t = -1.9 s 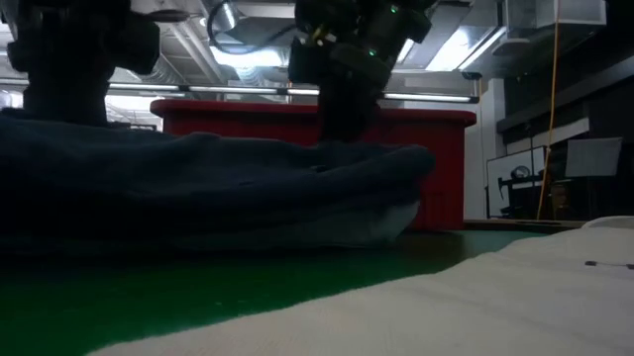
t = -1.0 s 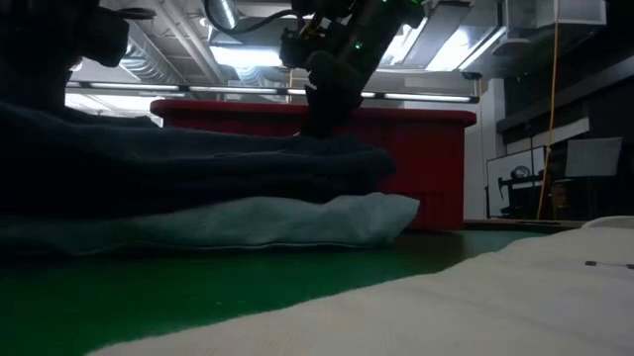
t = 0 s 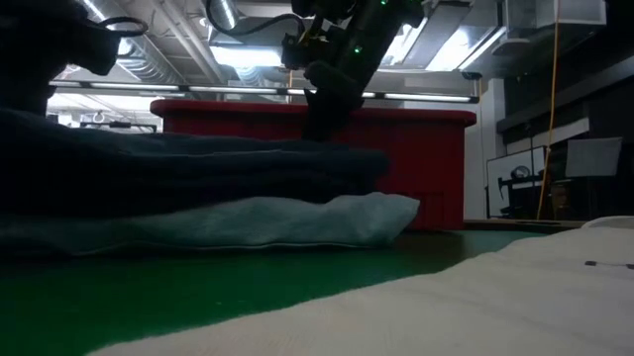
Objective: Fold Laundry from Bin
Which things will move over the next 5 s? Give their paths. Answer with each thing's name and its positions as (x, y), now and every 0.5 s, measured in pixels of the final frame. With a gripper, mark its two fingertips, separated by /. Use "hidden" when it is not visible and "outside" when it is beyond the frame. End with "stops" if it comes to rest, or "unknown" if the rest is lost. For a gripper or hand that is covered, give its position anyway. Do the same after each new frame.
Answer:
folded navy garment: (170, 169) (172, 171) (172, 171) (172, 171) (172, 171) (172, 171) (169, 176) (164, 182) (164, 180) stops
left gripper: (2, 155)/(22, 158) outside outside outside outside outside (103, 106)/(113, 104) (59, 155)/(71, 154) (103, 133)/(115, 129) (174, 132)/(186, 127) (175, 161)/(186, 158)
right gripper: (307, 151)/(316, 158) (329, 141)/(337, 146) (350, 139)/(358, 142) (371, 138)/(378, 141) (391, 138)/(398, 140) (369, 120)/(376, 122) (342, 142)/(350, 144) (341, 176)/(351, 178) (323, 160)/(331, 162) (289, 158)/(297, 160) (285, 172)/(294, 174)

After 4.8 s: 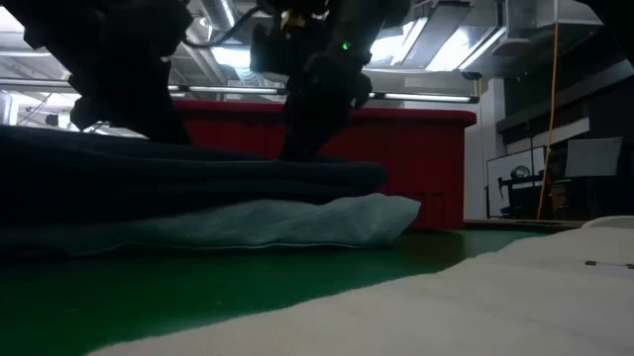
left gripper: (180, 155)/(191, 152) (167, 169)/(179, 167) (157, 175)/(169, 173) (149, 143)/(160, 139) (134, 93)/(145, 88) (123, 146)/(135, 142) (113, 179)/(126, 176) (178, 122)/(190, 116) (246, 141)/(258, 135) (275, 106)/(287, 92) (298, 72)/(309, 53)
right gripper: (280, 169)/(290, 171) (291, 176)/(301, 178) (301, 178)/(310, 180) (318, 157)/(326, 158) (330, 137)/(345, 136) (331, 185)/(350, 189) (329, 204)/(346, 216) (318, 65)/(325, 65) (320, 78)/(327, 82) (318, 79)/(327, 83) (321, 83)/(332, 87)

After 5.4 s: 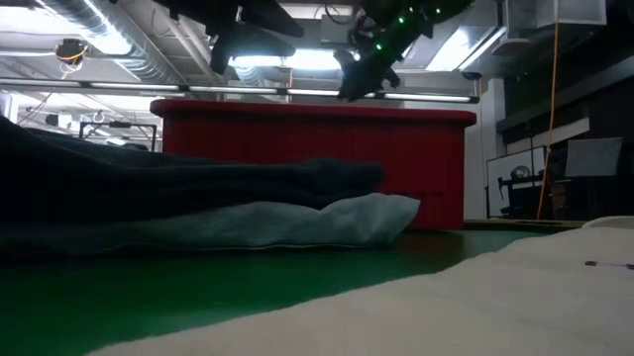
dark green shirt: hidden hidden hidden hidden hidden hidden (325, 118) (327, 103) (329, 89) (331, 82) (332, 81)
left gripper: (294, 52)/(303, 34) (294, 54)/(303, 35) (293, 55)/(302, 37) (293, 56)/(302, 38) (292, 57)/(301, 39) (291, 57)/(300, 40) (287, 54)/(296, 37) (273, 39)/(276, 22) (259, 24)/(256, 6) (253, 35)/(252, 18) (253, 64)/(259, 49)
right gripper: (338, 97)/(351, 101) (363, 138)/(384, 142) (360, 167)/(380, 171) (358, 177)/(370, 180) (352, 152)/(358, 154) (340, 108)/(346, 111) (330, 68)/(336, 71) (328, 41)/(335, 44) (326, 15)/(333, 17) (326, 8)/(334, 10) (327, 15)/(336, 16)

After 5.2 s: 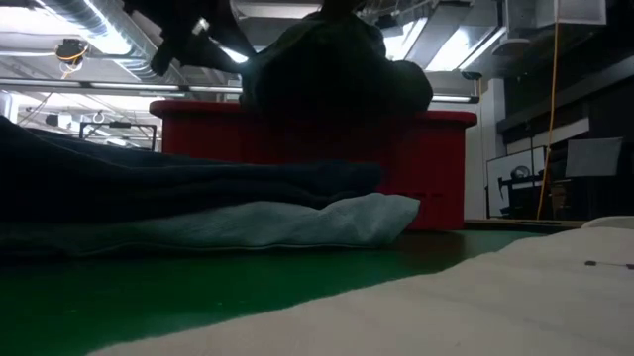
dark green shirt: (333, 81) (335, 81) (333, 81) (332, 90) (329, 114) (327, 129) (327, 129) (328, 108) (327, 64) (307, 44) (285, 43)
left gripper: (253, 75)/(262, 61) (260, 93)/(266, 77) (257, 86)/(259, 82) (255, 86)/(257, 82) (254, 87)/(256, 83) (253, 88)/(255, 84) (253, 88)/(255, 84) (257, 63)/(260, 59) (263, 32)/(266, 28) outside outside
right gripper: (328, 18)/(337, 19) (328, 18)/(337, 19) (328, 18)/(337, 19) (327, 29)/(364, 17) (382, 55)/(402, 55) (412, 88)/(423, 97) (406, 122)/(415, 131) (400, 98)/(406, 101) (395, 52)/(401, 54) outside outside

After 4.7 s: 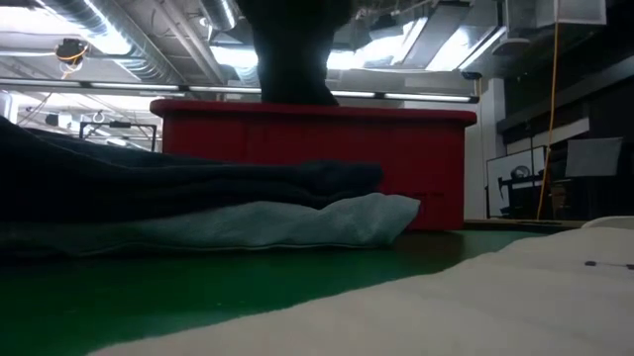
dark green shirt: (295, 42) (277, 44) (280, 42) (268, 65) (282, 114) (311, 135) (339, 148) (362, 155) (356, 162) (352, 165) (352, 166)
left gripper: outside outside outside outside outside (335, 56)/(340, 52) (345, 70)/(350, 66) (361, 87)/(368, 82) (375, 40)/(385, 33) outside (271, 82)/(287, 76)
right gripper: outside outside outside outside outside (454, 0)/(462, 0) (467, 21)/(475, 22) (493, 58)/(500, 60) (512, 96)/(519, 97) (515, 108)/(522, 110) (517, 108)/(524, 110)

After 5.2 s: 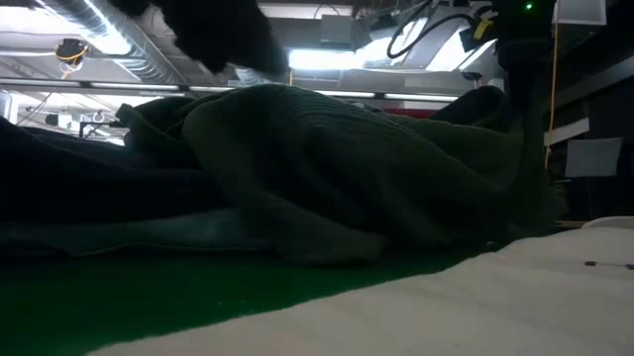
dark green shirt: (352, 166) (352, 170) (352, 165) (328, 135) (289, 105) (276, 103) (260, 114) (255, 128) (253, 133) stops
left gripper: (271, 82)/(287, 76) (269, 191)/(287, 188) (256, 191)/(273, 188) (148, 55)/(159, 52) (10, 0)/(20, 0) outside outside outside outside outside outside
right gripper: (517, 108)/(524, 110) (517, 108)/(524, 110) (515, 103)/(522, 105) (504, 80)/(511, 82) (502, 46)/(509, 48) (518, 40)/(525, 42) (526, 97)/(534, 98) (532, 121)/(545, 123) (541, 123)/(560, 125) (555, 123)/(574, 126) (569, 124)/(588, 127)

